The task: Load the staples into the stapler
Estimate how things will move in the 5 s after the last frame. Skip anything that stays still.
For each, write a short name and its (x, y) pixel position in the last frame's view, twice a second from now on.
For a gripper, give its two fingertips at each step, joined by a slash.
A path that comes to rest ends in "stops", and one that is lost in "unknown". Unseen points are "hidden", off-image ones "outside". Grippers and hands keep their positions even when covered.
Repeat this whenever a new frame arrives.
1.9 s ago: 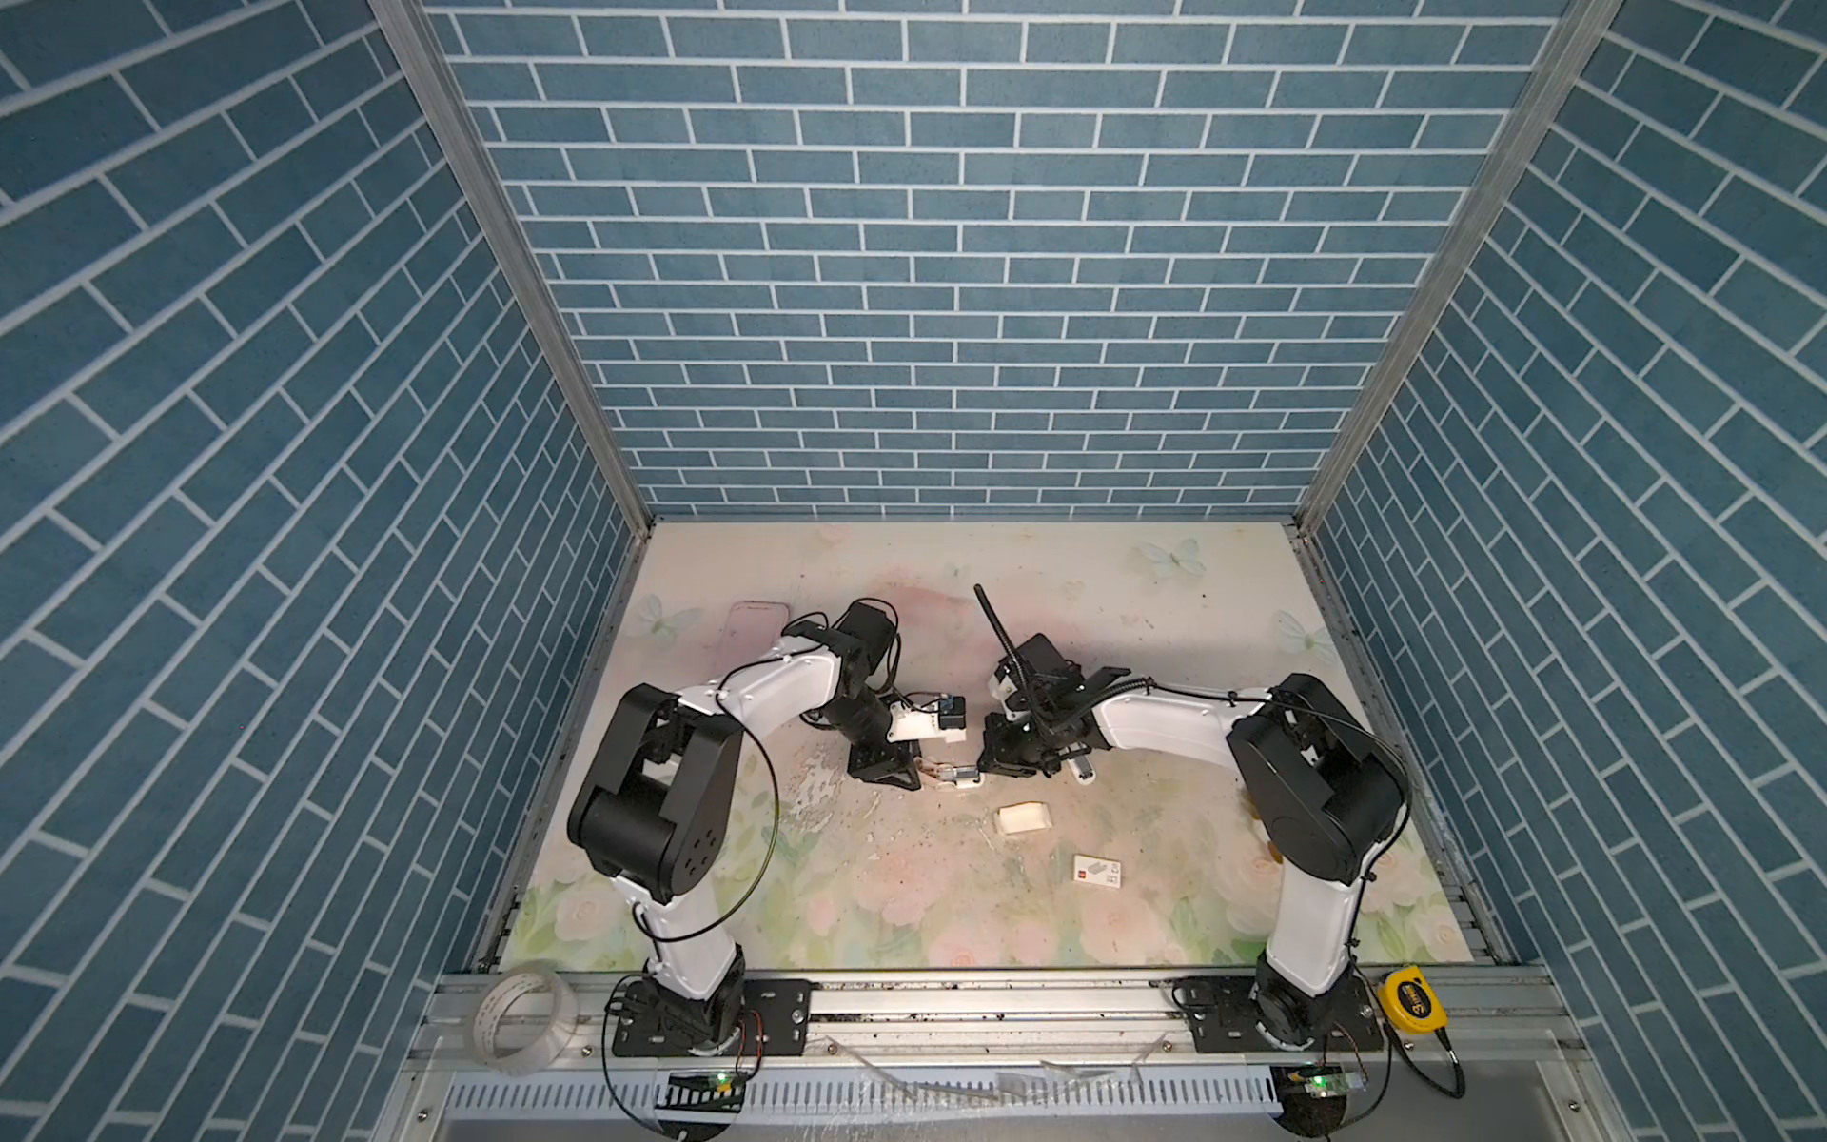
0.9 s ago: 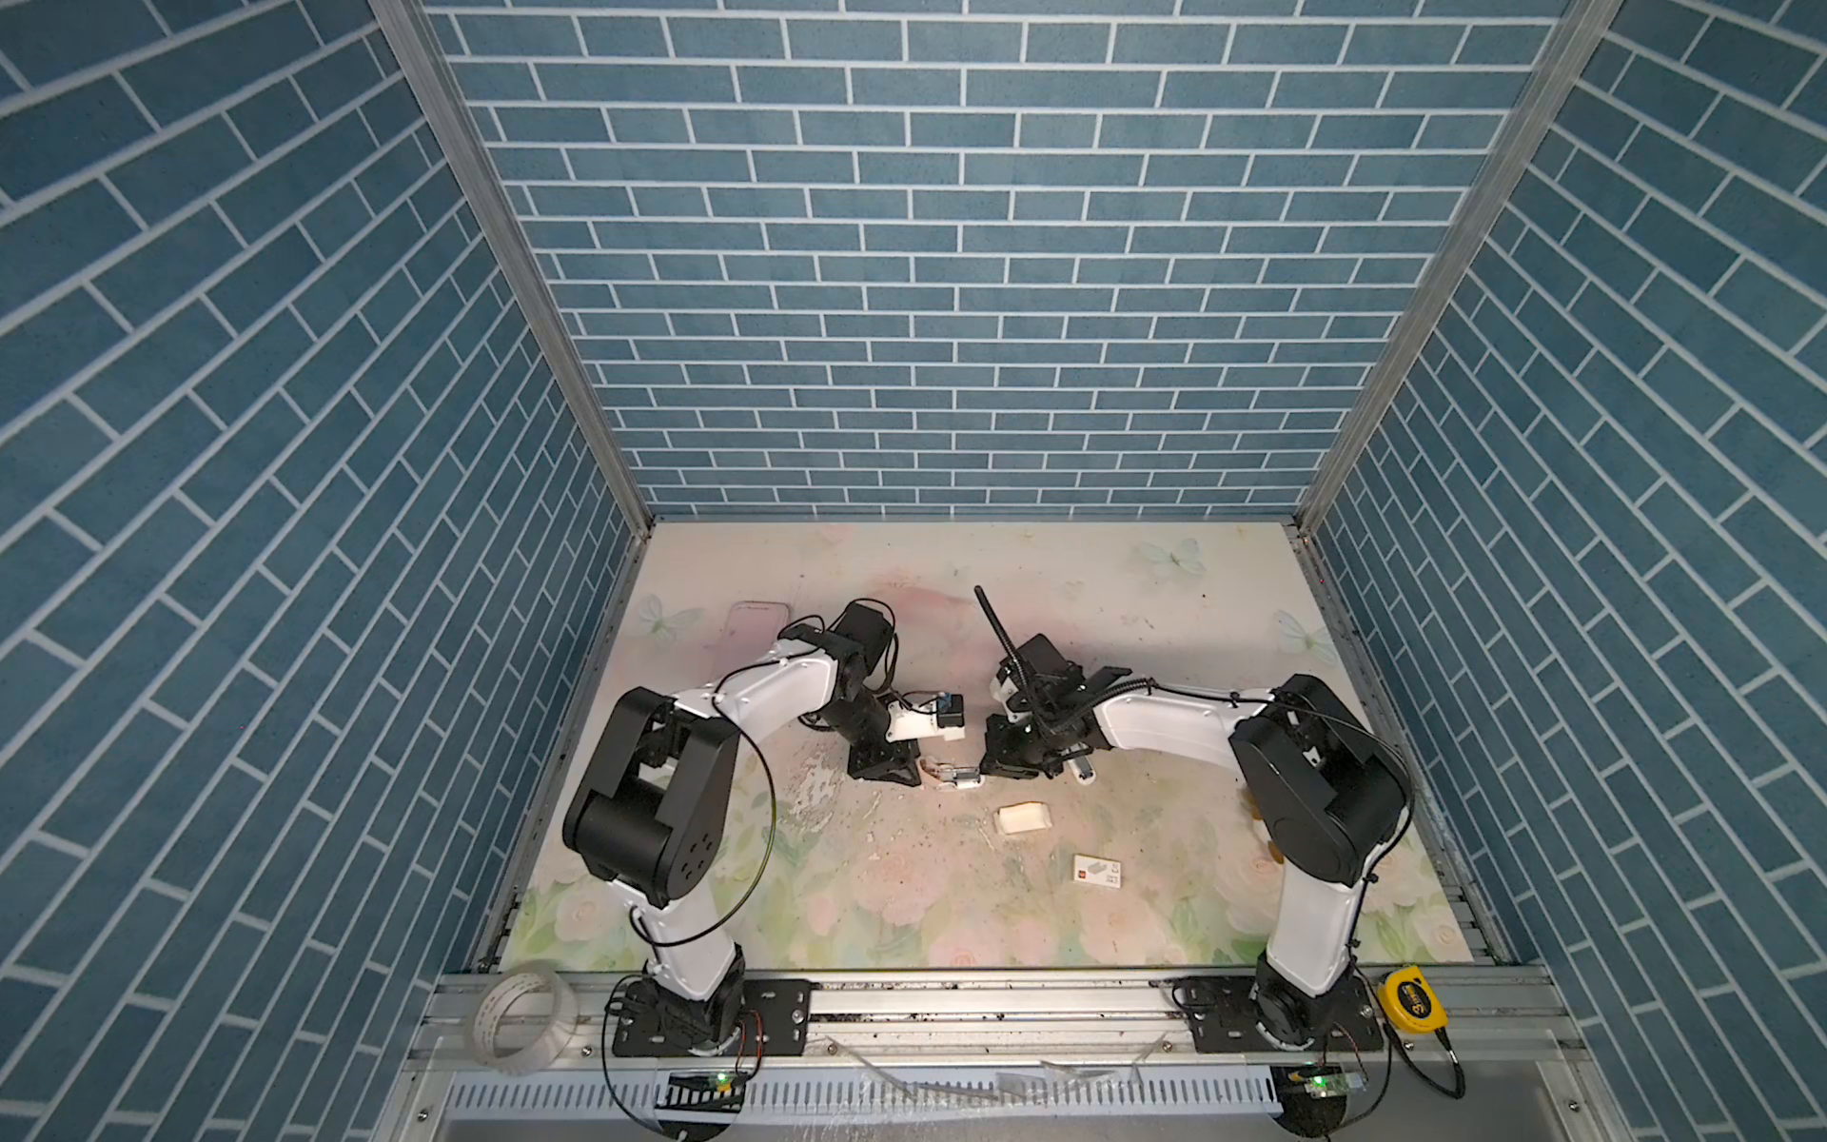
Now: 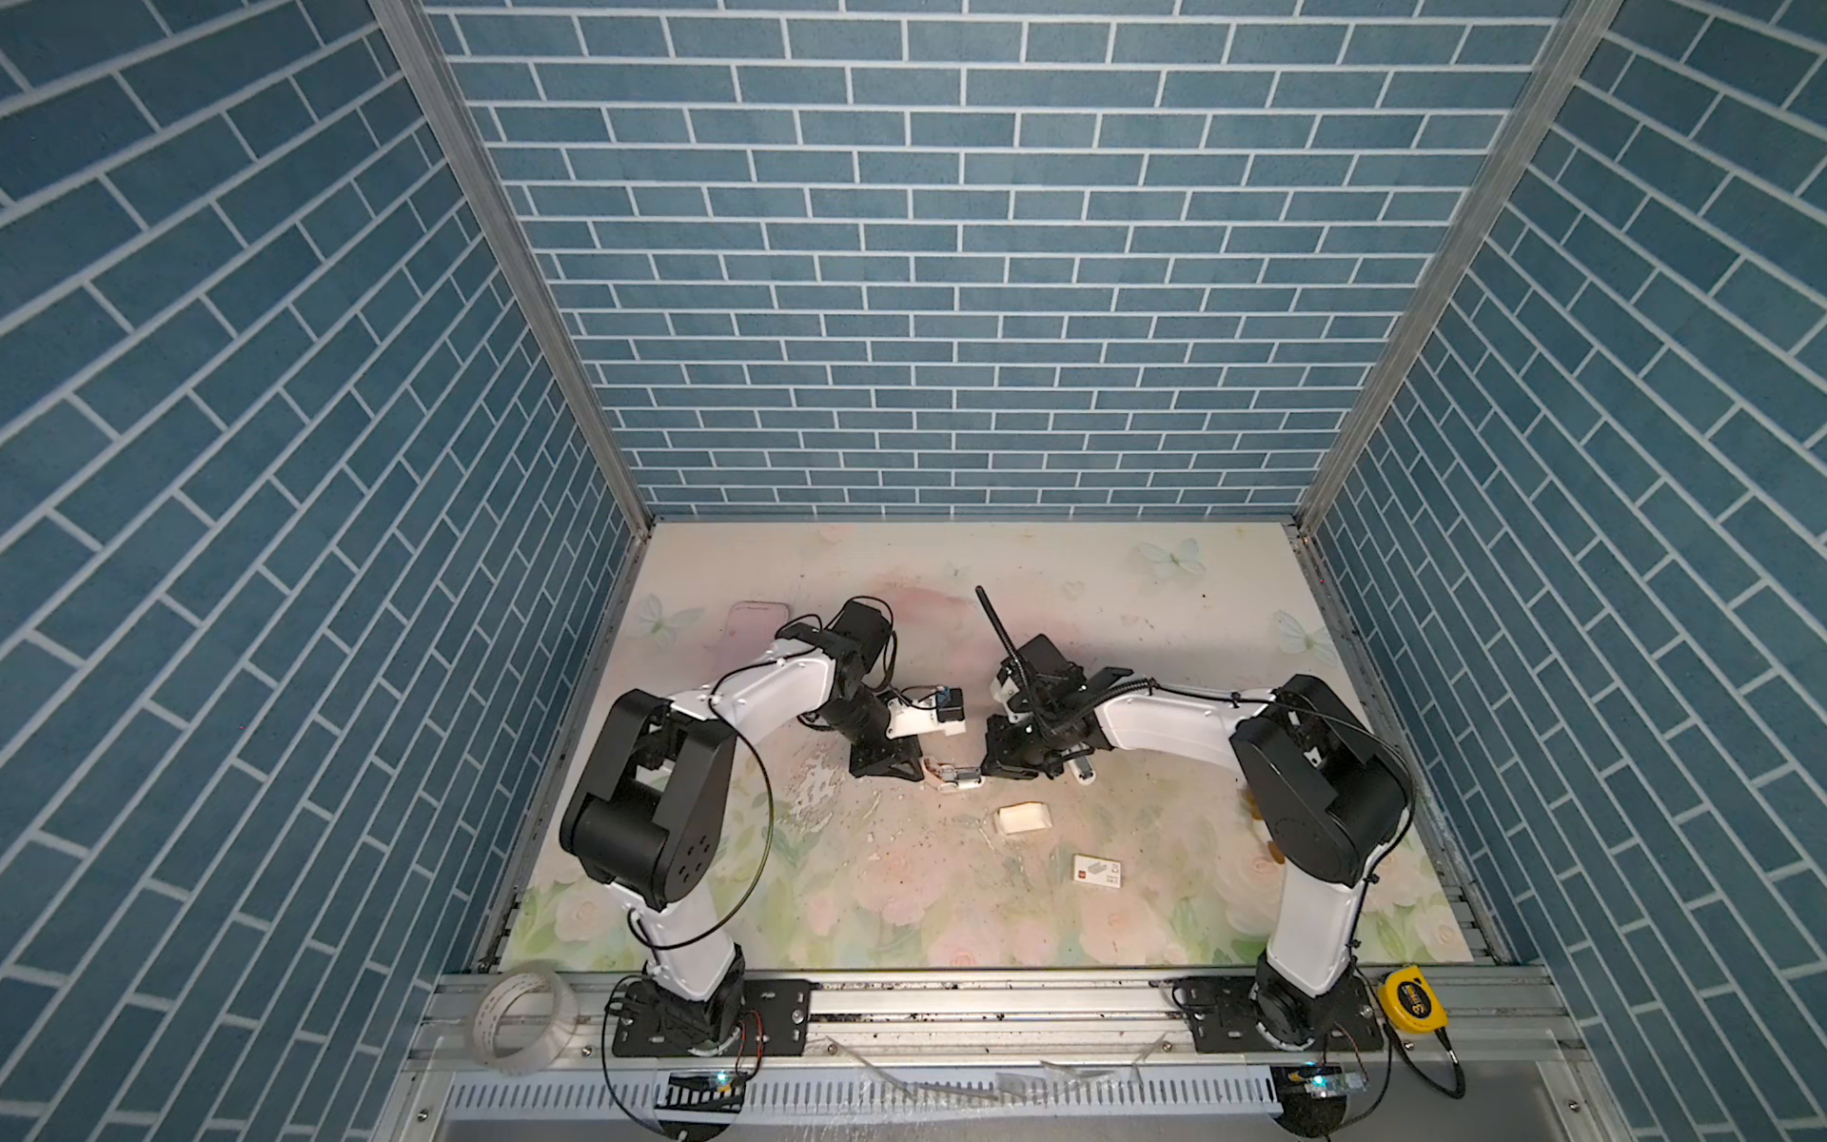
robot's left gripper: (919, 762)/(919, 778) (924, 763)/(924, 779) (936, 763)/(936, 781) (942, 762)/(943, 783) (936, 760)/(938, 783) (927, 753)/(930, 781) (925, 762)/(926, 782) (928, 758)/(929, 773) (934, 759)/(935, 774) (954, 759)/(955, 774) (956, 763)/(957, 777)

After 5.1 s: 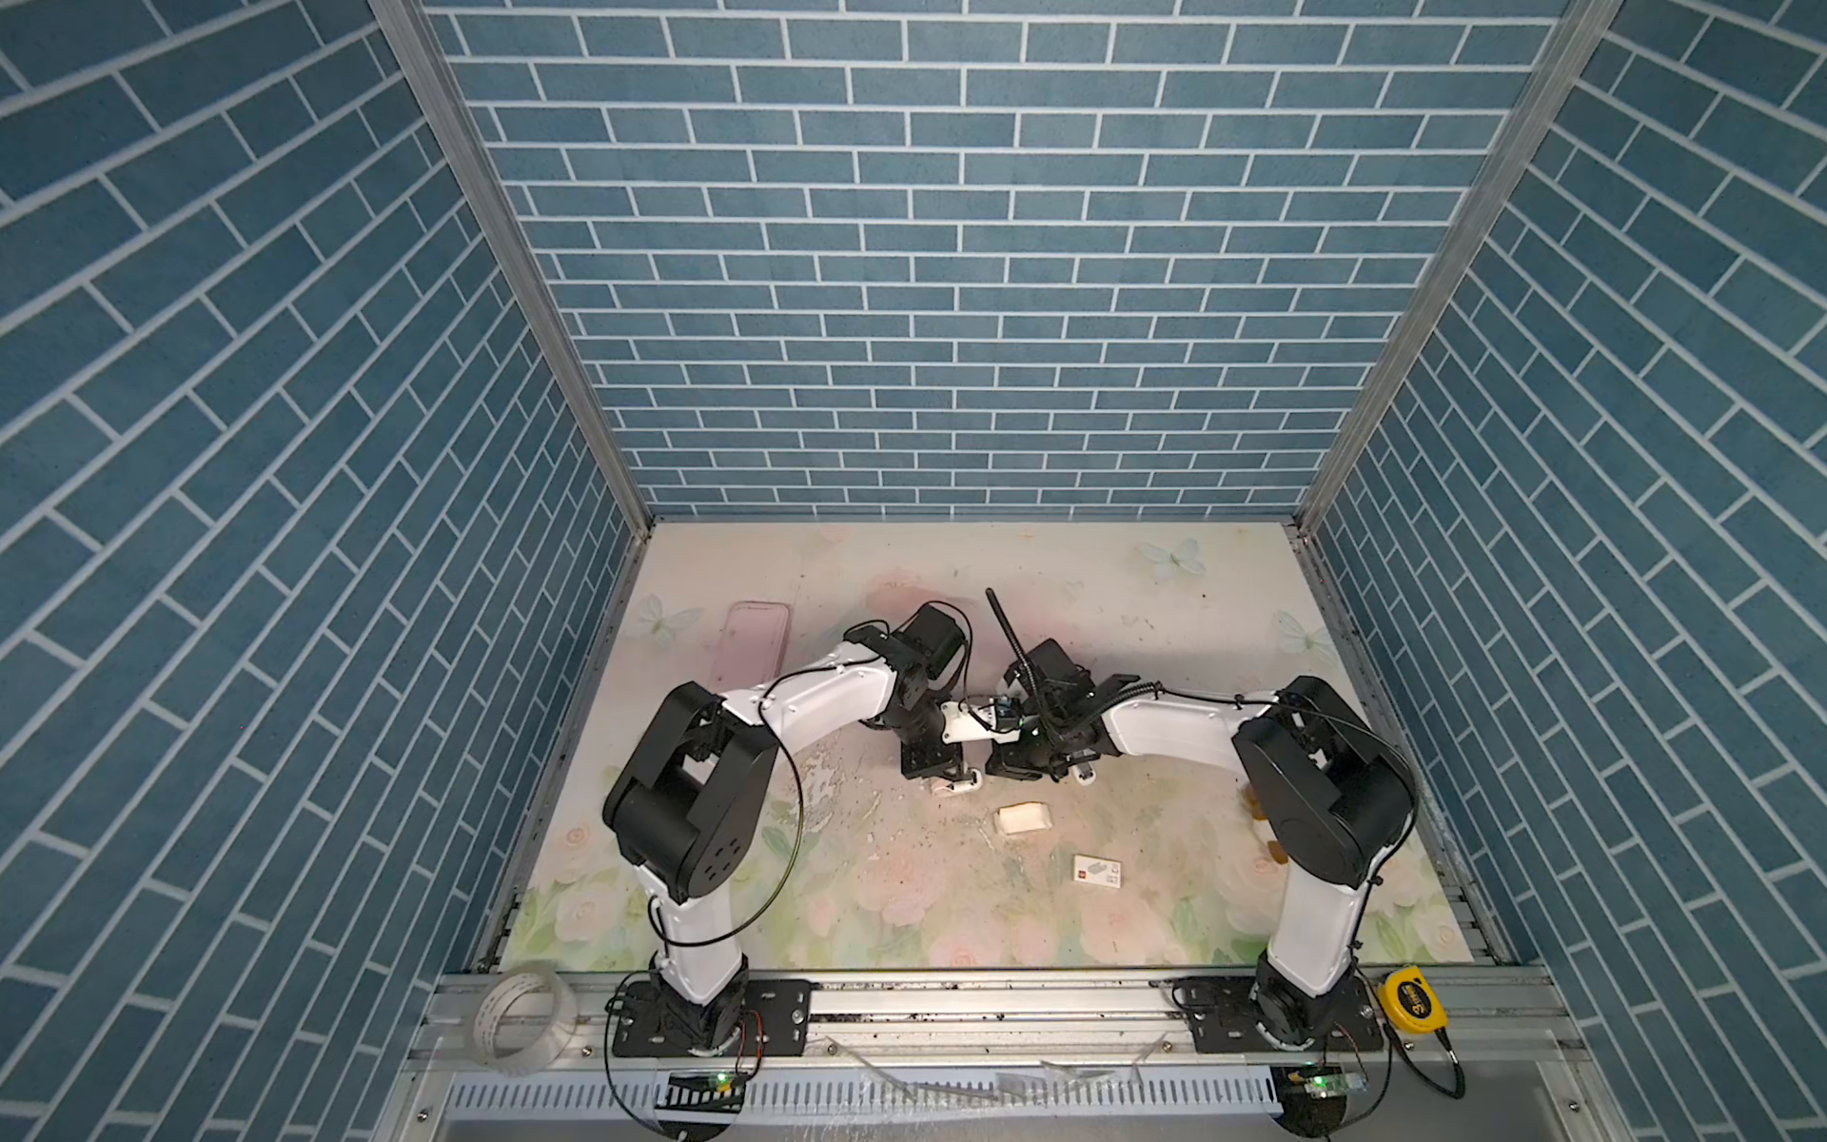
robot's right gripper: (988, 768)/(988, 768) (1015, 755)/(1015, 755) (1049, 739)/(1049, 739) (1093, 711)/(1093, 711) (1165, 734)/(1165, 734) (1175, 761)/(1175, 761) (1177, 769)/(1177, 769) (1179, 773)/(1179, 773) (1181, 779)/(1181, 779) (1180, 781)/(1183, 782) (1156, 786)/(1173, 789)

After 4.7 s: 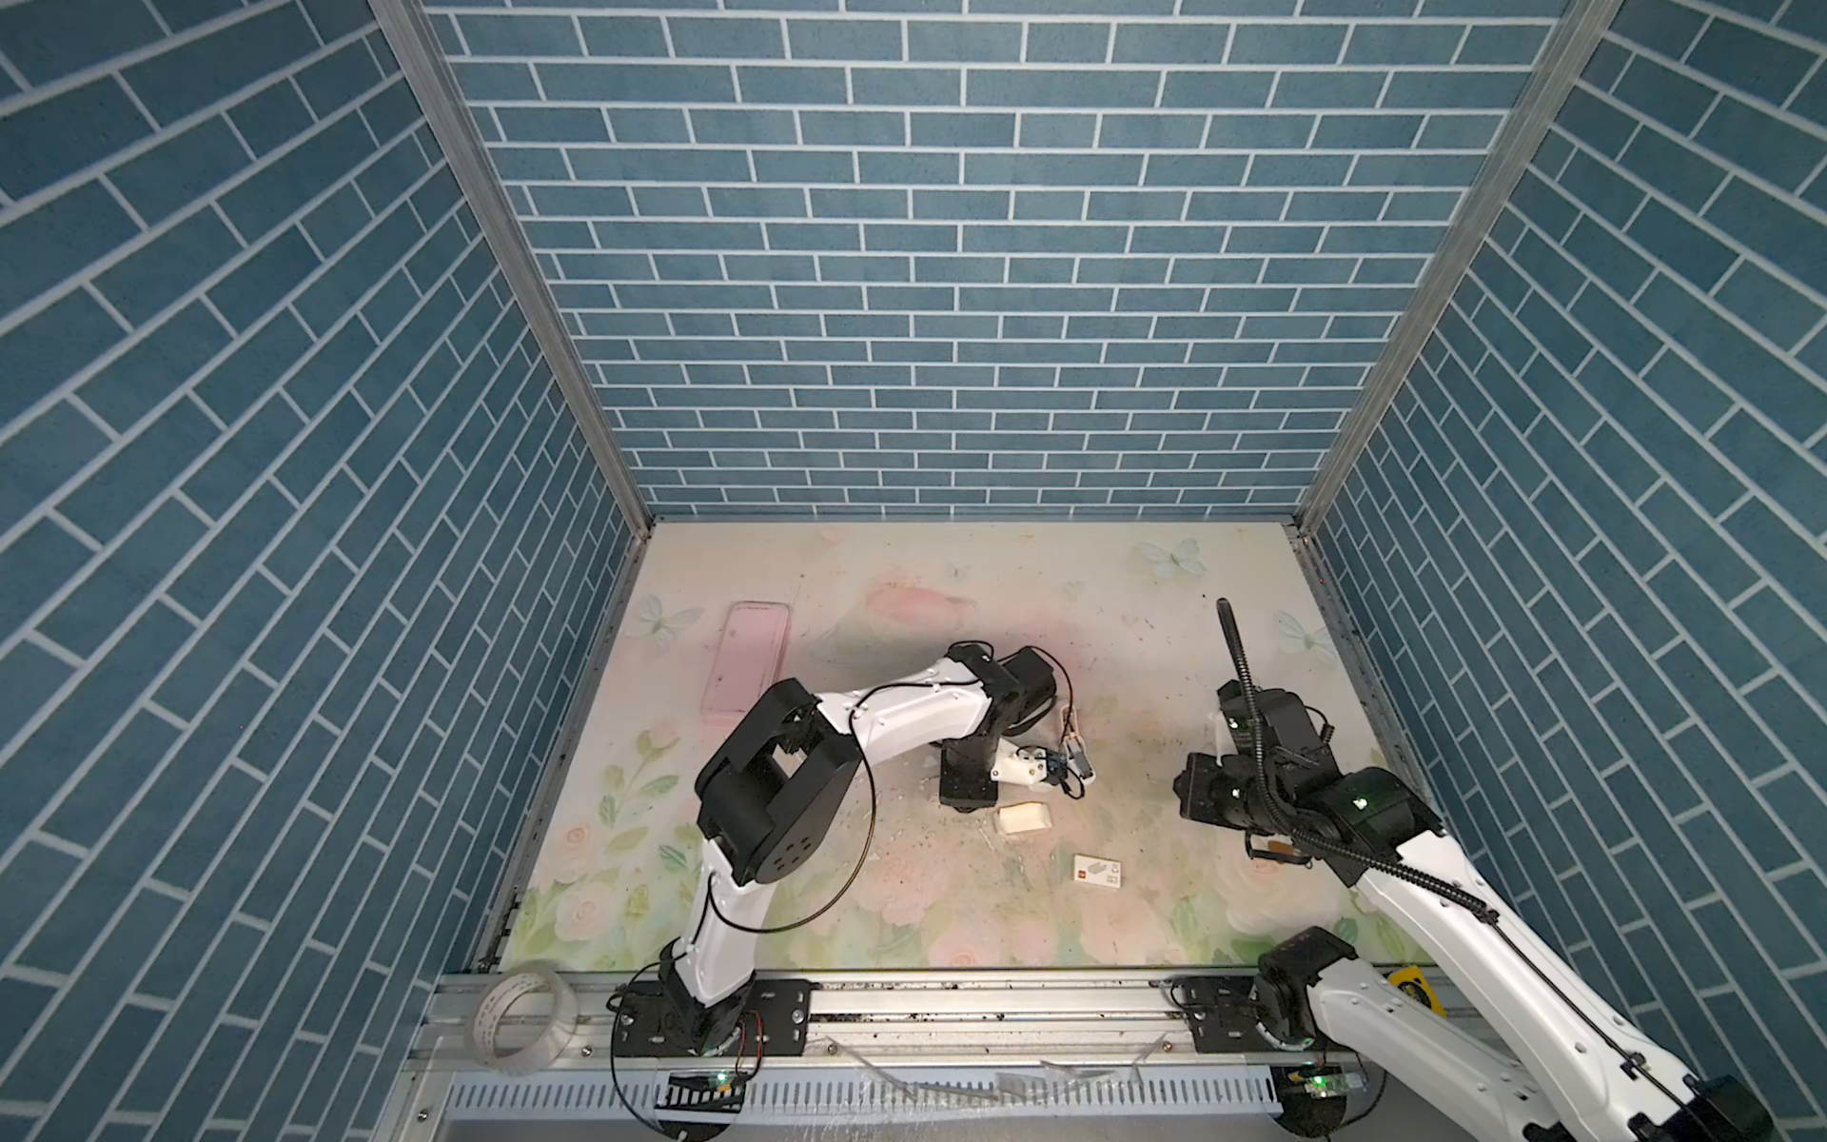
small pink stapler: (1073, 742) (1073, 742) (1072, 741) (1071, 740) (1070, 739) (1058, 737) (1047, 738) stops
robot's left gripper: (965, 780)/(964, 811) (968, 760)/(966, 802) (941, 726)/(948, 773) (935, 737)/(945, 786) (935, 734)/(945, 786) (929, 736)/(940, 787) (920, 736)/(933, 787) (922, 735)/(933, 787) (940, 710)/(952, 761) stops
robot's right gripper: (1177, 784)/(1184, 785) (1134, 777)/(1155, 781) (1096, 770)/(1119, 771) (1071, 753)/(1096, 750) (1060, 763)/(1088, 757) (1052, 759)/(1071, 752) (1028, 763)/(1050, 751) (1050, 751)/(1074, 742) (1052, 788)/(1064, 787) stops

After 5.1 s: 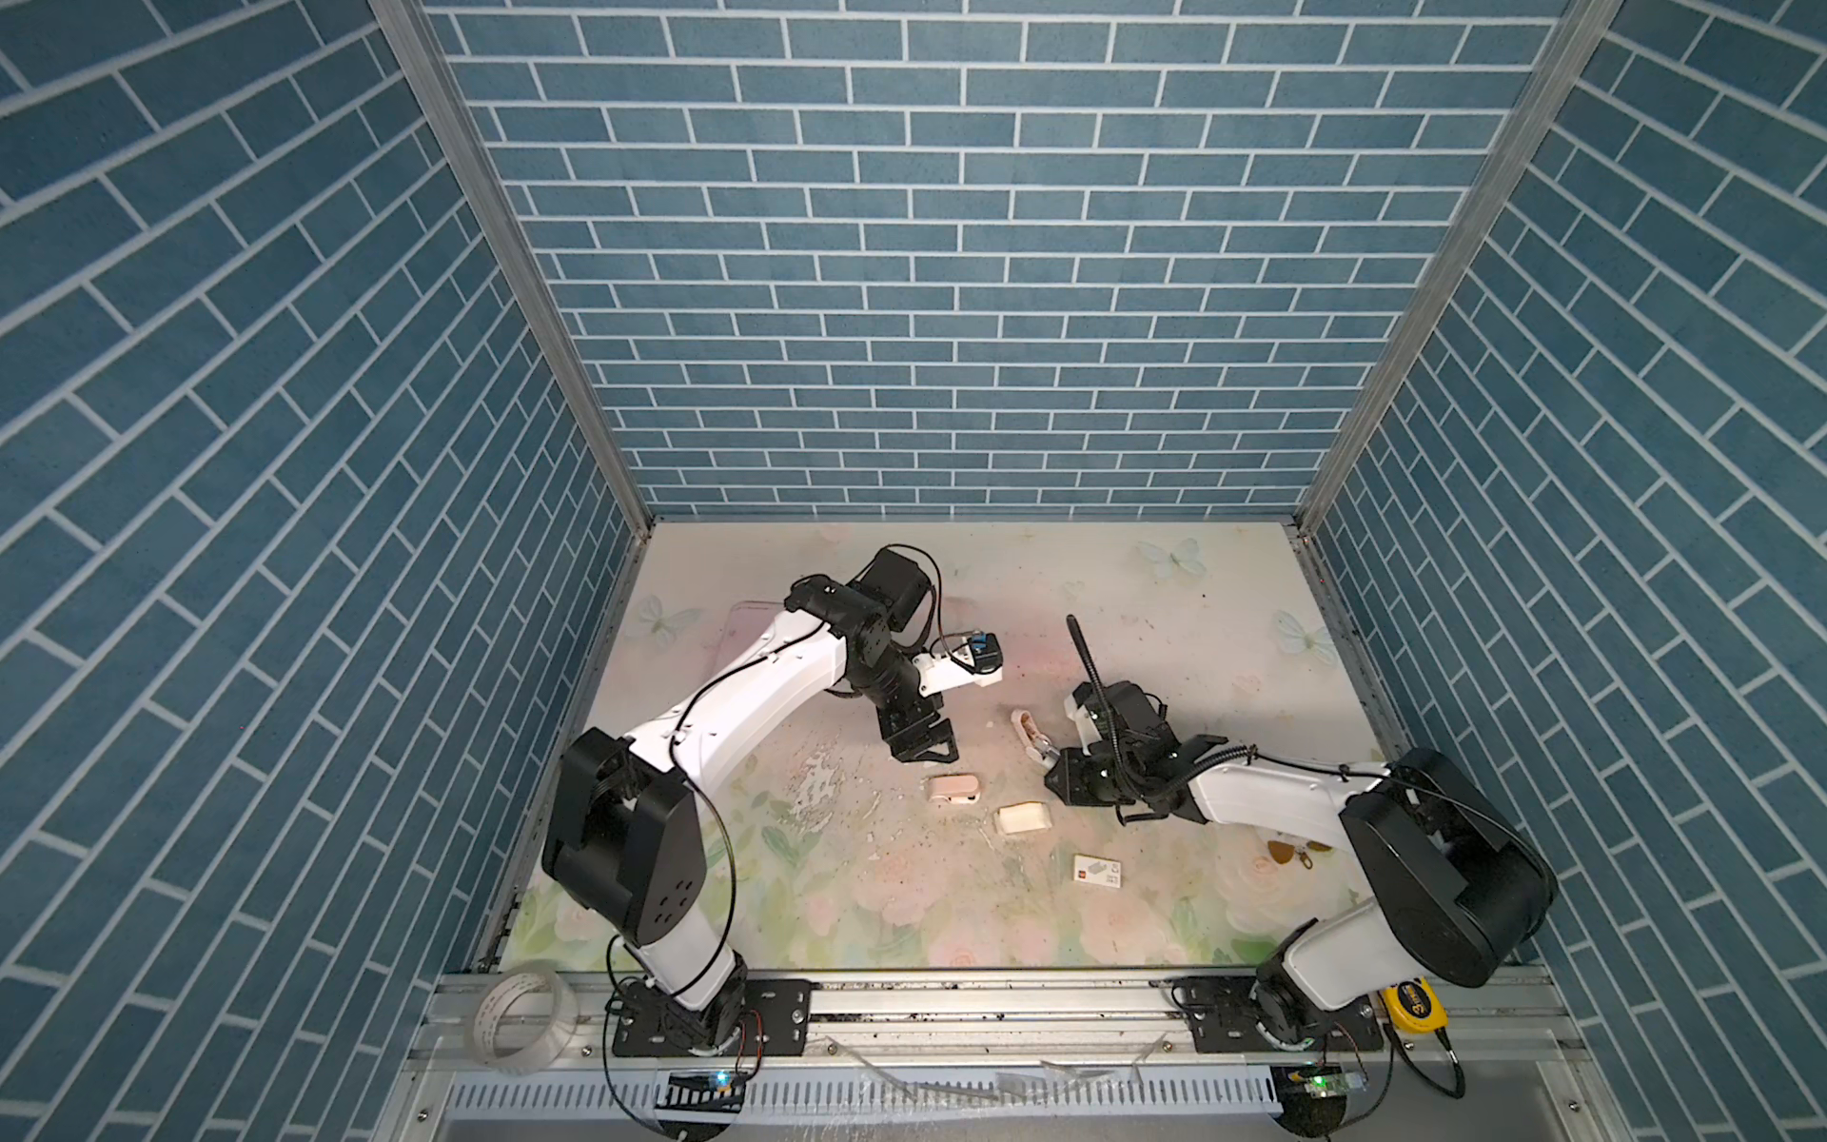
robot's left gripper: (939, 708)/(952, 758) (948, 706)/(961, 757) (979, 707)/(991, 757) (1011, 718)/(1020, 754) (1010, 727)/(1018, 758) (1012, 726)/(1019, 755) (1019, 729)/(1024, 751) stops
robot's right gripper: (1047, 780)/(1058, 781) (1052, 763)/(1064, 764) (1094, 764)/(1108, 767) (1112, 765)/(1124, 771) (1097, 742)/(1105, 748) (1085, 736)/(1092, 741) (1079, 738)/(1084, 743) stops

